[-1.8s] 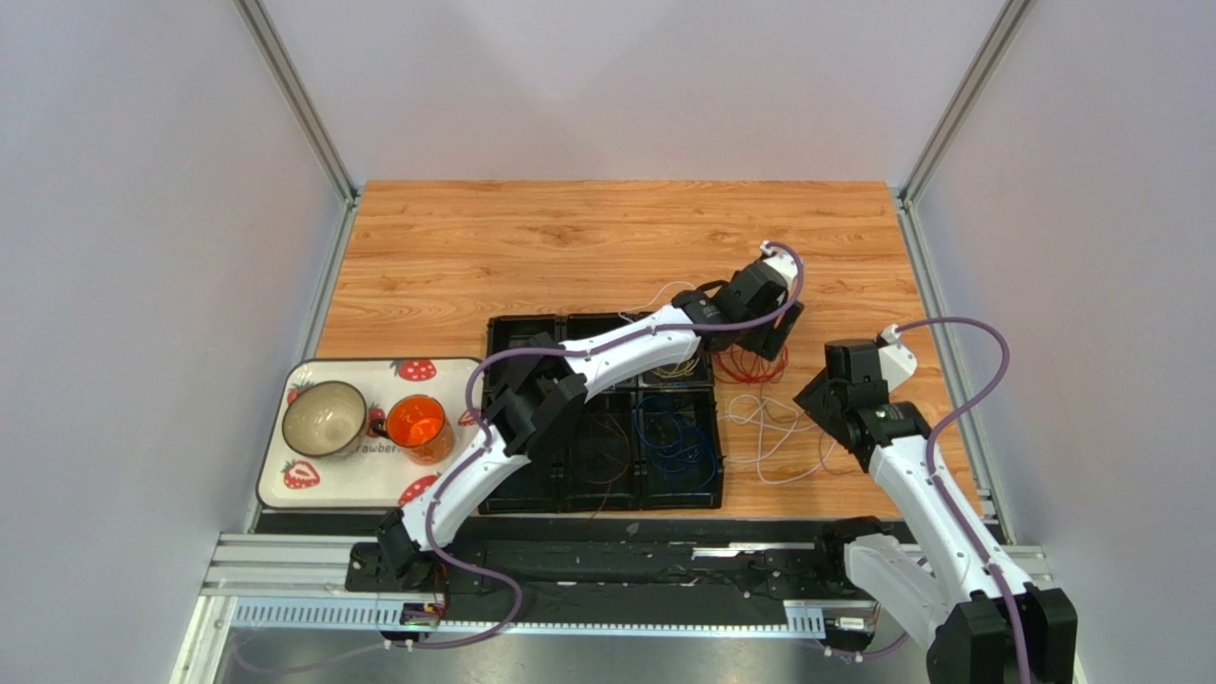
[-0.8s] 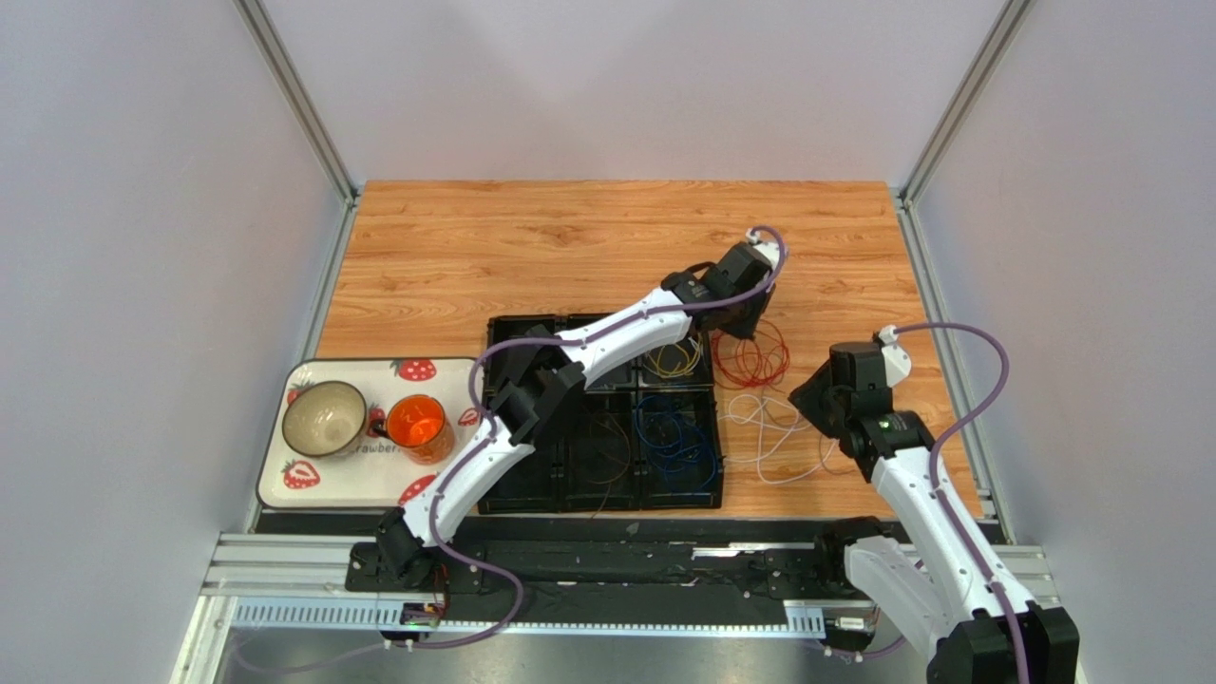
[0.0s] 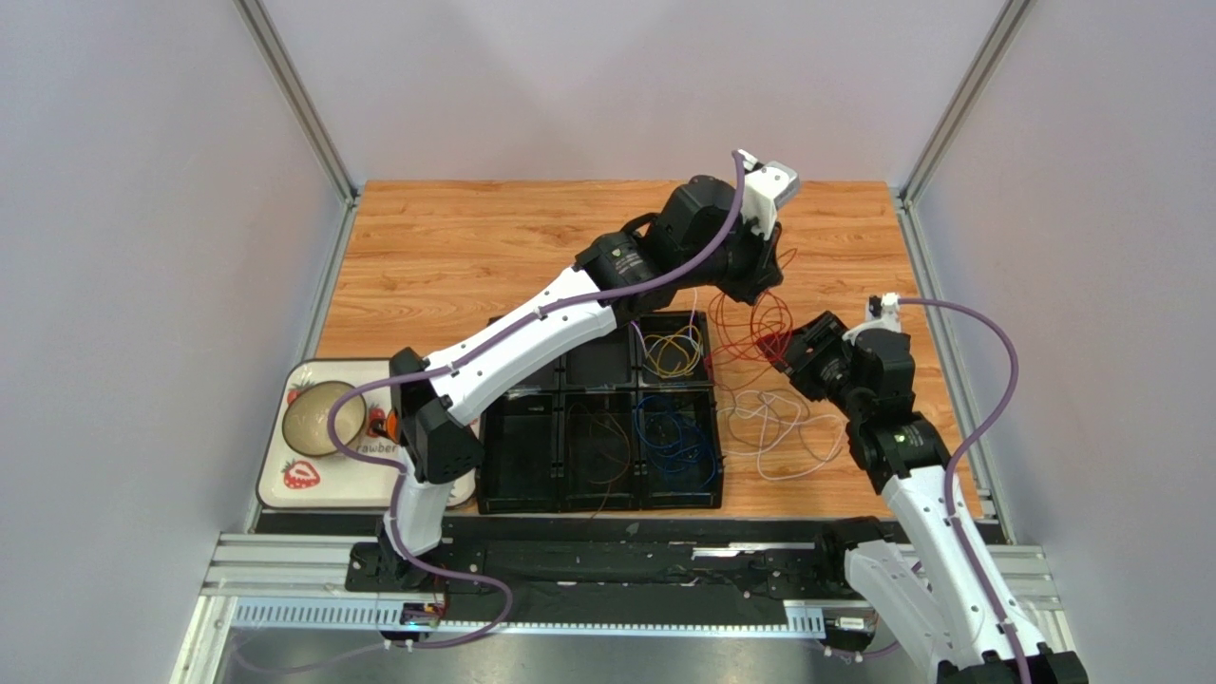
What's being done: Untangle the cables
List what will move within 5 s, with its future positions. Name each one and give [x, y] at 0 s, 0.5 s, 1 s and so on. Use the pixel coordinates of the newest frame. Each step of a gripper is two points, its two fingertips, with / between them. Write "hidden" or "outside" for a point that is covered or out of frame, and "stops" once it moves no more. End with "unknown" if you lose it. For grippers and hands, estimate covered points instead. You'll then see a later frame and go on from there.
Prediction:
long red cable: [752, 325] [749, 329] [750, 330] [747, 332] [739, 333] [701, 334] [692, 335] [702, 331] [705, 332] [706, 330] [697, 315]
short red cable: [756, 342] [753, 346] [754, 347] [749, 352] [736, 359] [695, 372] [692, 372] [701, 367] [702, 369] [707, 371] [729, 355]
robot's left gripper: [778, 277]/[778, 277] [773, 285]/[773, 285] [775, 284]/[775, 284] [781, 287]/[781, 287] [769, 276]/[769, 276] [727, 265]/[727, 265] [726, 270]/[726, 270] [734, 261]/[734, 261] [739, 262]/[739, 262] [742, 266]/[742, 266] [725, 265]/[725, 265]
robot's right gripper: [760, 341]/[776, 356] [746, 345]/[773, 366] [746, 349]/[781, 359] [744, 331]/[777, 326] [764, 328]/[764, 328] [770, 337]/[785, 340] [737, 354]/[755, 365] [731, 359]/[747, 374] [714, 362]/[730, 374] [718, 362]/[720, 364] [739, 353]/[739, 353]

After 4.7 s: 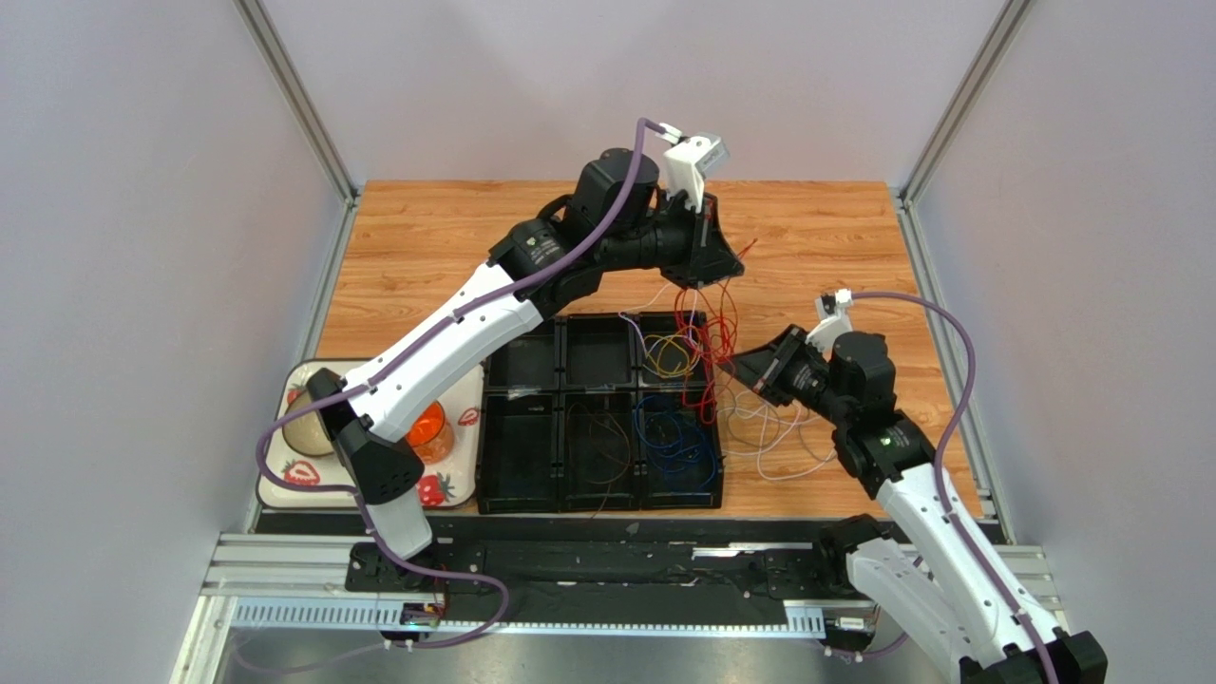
long red cable: [705, 329] [692, 304] [587, 321] [498, 340] [512, 343] [522, 344] [523, 349] [540, 344] [531, 353] stops
short red cable: [709, 372] [744, 342] [784, 330] [807, 323] [800, 332] [793, 338] [790, 340] [790, 340] [783, 334] [746, 332] [673, 330]
robot's left gripper: [742, 268]/[742, 268] [679, 249]/[679, 249] [518, 236]/[518, 236] [500, 261]/[500, 261] [514, 262]/[514, 262] [524, 276]/[524, 276] [550, 303]/[550, 303] [584, 296]/[584, 296] [543, 314]/[543, 314] [530, 341]/[542, 339] [494, 328]/[540, 319]
robot's right gripper: [720, 362]/[720, 362] [762, 338]/[762, 338] [823, 312]/[823, 312] [815, 317]/[815, 317] [805, 329]/[805, 329] [800, 332]/[800, 332] [797, 334]/[797, 334] [798, 334]/[798, 334] [791, 332]/[791, 332] [767, 331]/[767, 331] [678, 325]/[678, 325]

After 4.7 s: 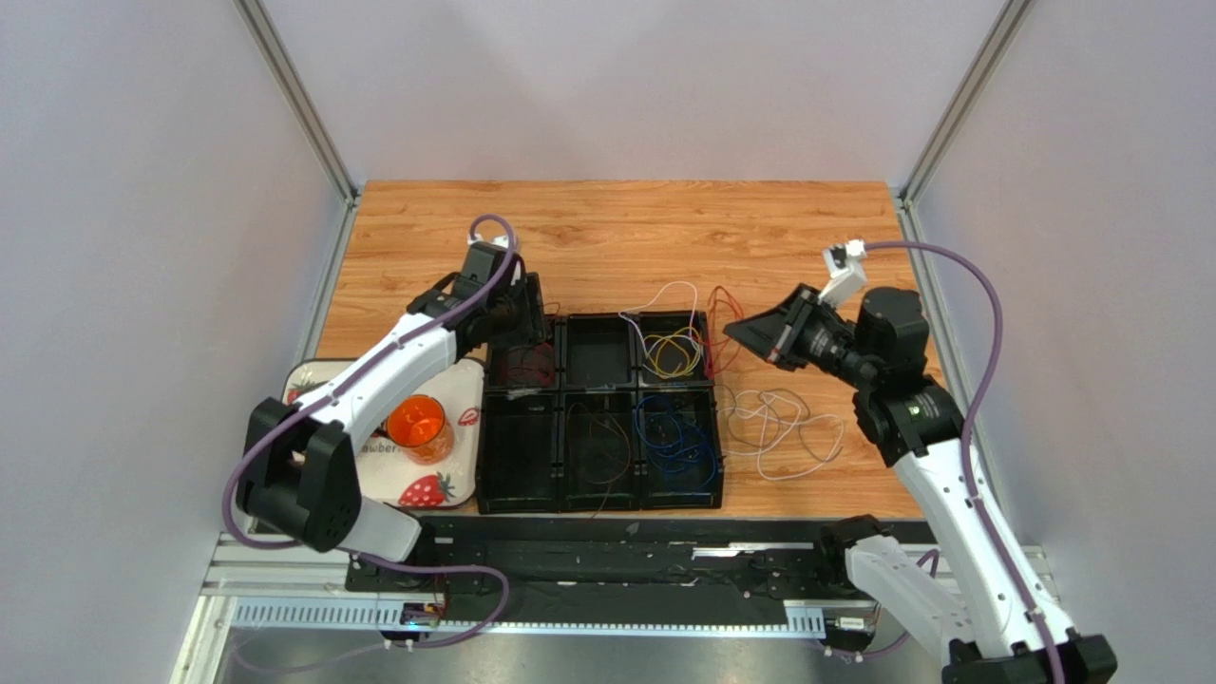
short red cable: [722, 332] [626, 327] [551, 325] [522, 328] [520, 335] stops
robot's left gripper: [520, 337]/[546, 332] [461, 336]/[510, 328] [432, 379]/[481, 376] [429, 385]/[478, 381] [431, 386]/[481, 382] [432, 386]/[482, 382] [433, 387]/[482, 382] [433, 387]/[483, 382] [478, 388]/[524, 388] [632, 384]/[672, 399] [724, 395]/[759, 412]
robot's right gripper: [726, 328]/[726, 328] [639, 320]/[639, 320] [559, 310]/[559, 310] [514, 305]/[514, 305] [509, 311]/[509, 311] [520, 324]/[523, 325] [562, 310]/[577, 312] [675, 330]/[693, 332] [744, 376]/[767, 383] [790, 382]/[816, 394] [848, 382]/[872, 405]

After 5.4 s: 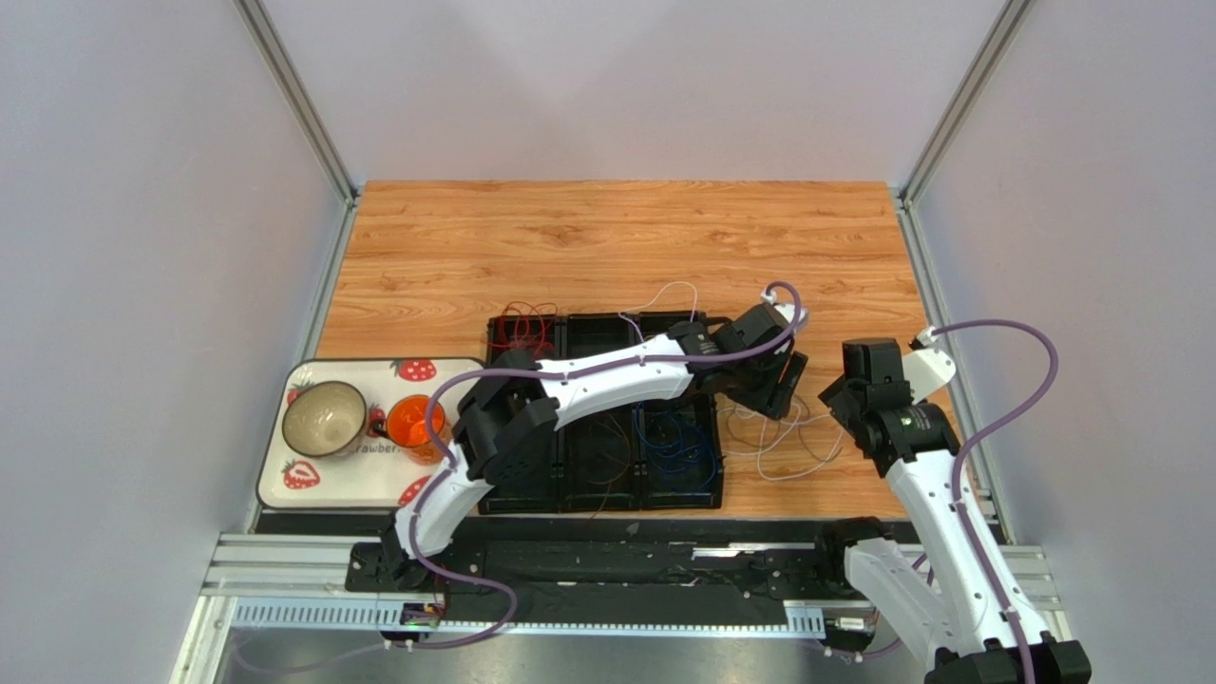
white cable: [783, 435] [783, 435] [783, 435] [784, 435] [785, 433] [774, 421] [769, 414] stops
thin grey cable: [771, 410] [771, 410] [771, 410] [771, 411] [771, 410] [764, 394] [755, 386] [748, 388] [747, 389] [746, 388] [712, 362]
robot's left gripper: [757, 399]/[787, 414] [757, 412]/[782, 424] [770, 421]/[790, 430] [783, 430]/[783, 430] [779, 410]/[779, 410] [776, 391]/[776, 391] [767, 365]/[767, 365] [756, 375]/[756, 375] [753, 381]/[753, 381] [753, 382]/[753, 382] [714, 352]/[714, 352]
robot's right gripper: [839, 396]/[861, 418] [838, 396]/[860, 418] [836, 396]/[857, 418] [835, 397]/[856, 419] [832, 397]/[852, 418] [819, 403]/[839, 422] [803, 400]/[821, 416] [802, 379]/[819, 394] [795, 371]/[808, 388] [796, 382]/[796, 382] [817, 379]/[817, 379]

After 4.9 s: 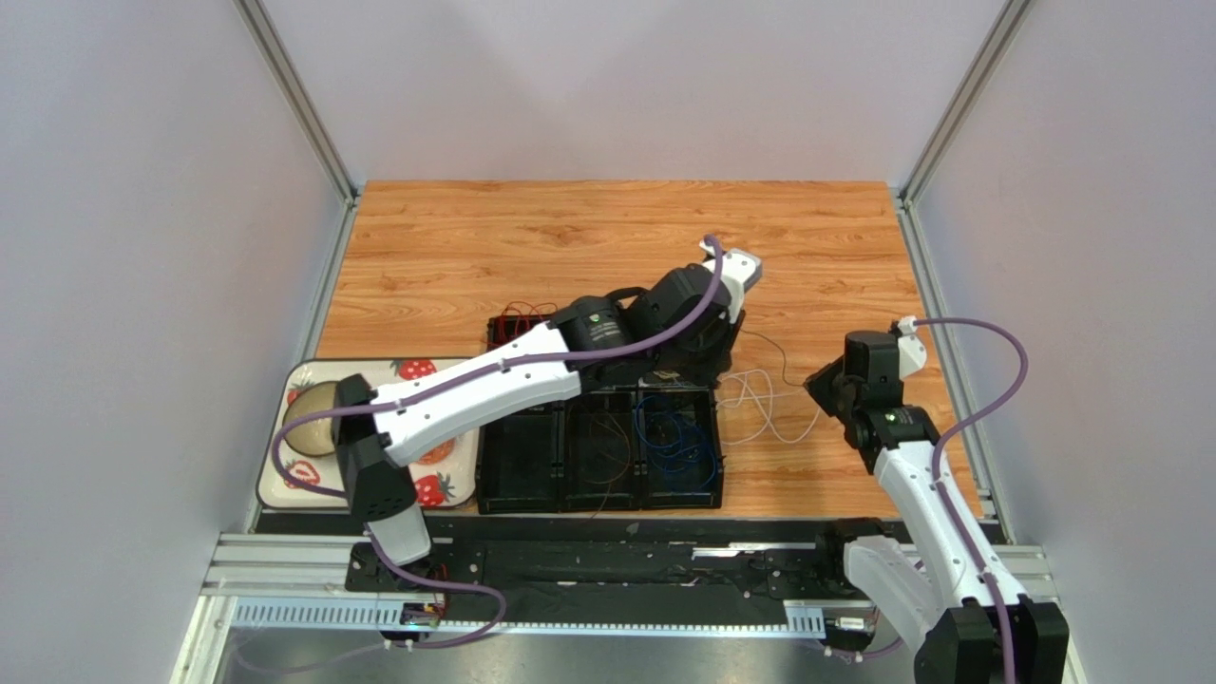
white cable: [768, 405] [782, 408] [785, 408] [785, 408] [783, 410] [783, 411] [781, 412] [777, 414] [770, 409] [790, 381] [756, 352]
thin grey cable: [733, 371] [608, 320] [500, 371] [509, 402] [518, 428] [524, 436] [537, 439] [525, 444] stops
robot's left gripper: [728, 364]/[728, 364] [610, 310]/[610, 310] [508, 356]/[508, 356] [488, 398]/[488, 398] [514, 419]/[514, 419] [552, 412]/[552, 412] [572, 418]/[572, 418] [536, 431]/[536, 431] [505, 431]/[550, 430] [464, 400]/[513, 404] [438, 400]/[488, 409]
robot's right gripper: [812, 379]/[812, 379] [835, 381]/[835, 381] [837, 377]/[837, 377] [833, 378]/[833, 378] [832, 382]/[832, 382] [833, 384]/[833, 384] [831, 389]/[831, 389] [821, 392]/[821, 392] [821, 378]/[821, 378] [833, 328]/[833, 328] [822, 281]/[822, 281]

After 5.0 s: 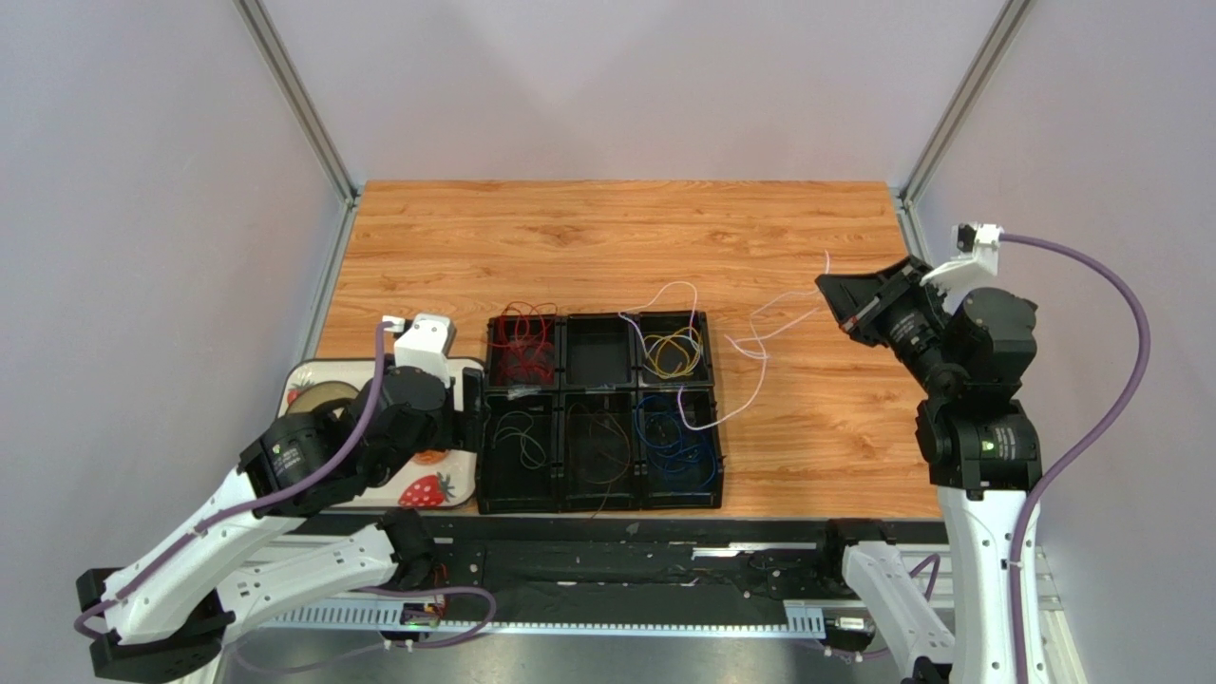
white cable: [752, 350] [747, 304] [644, 279] [548, 318] [531, 361] [496, 345] [503, 386] [511, 414] [511, 425] [522, 429] [515, 435]
robot's left gripper: [438, 400]/[487, 409] [438, 401]/[487, 410] [426, 399]/[476, 406] [409, 400]/[459, 403] stops
robot's right gripper: [821, 277]/[821, 277] [792, 205]/[792, 205] [688, 161]/[688, 161] [563, 213]/[563, 213] [521, 259]/[521, 259] [487, 248]/[487, 248] [490, 300]/[490, 300] [502, 348]/[502, 348] [522, 396]/[522, 396] [565, 421]/[565, 421] [538, 470]/[538, 470]

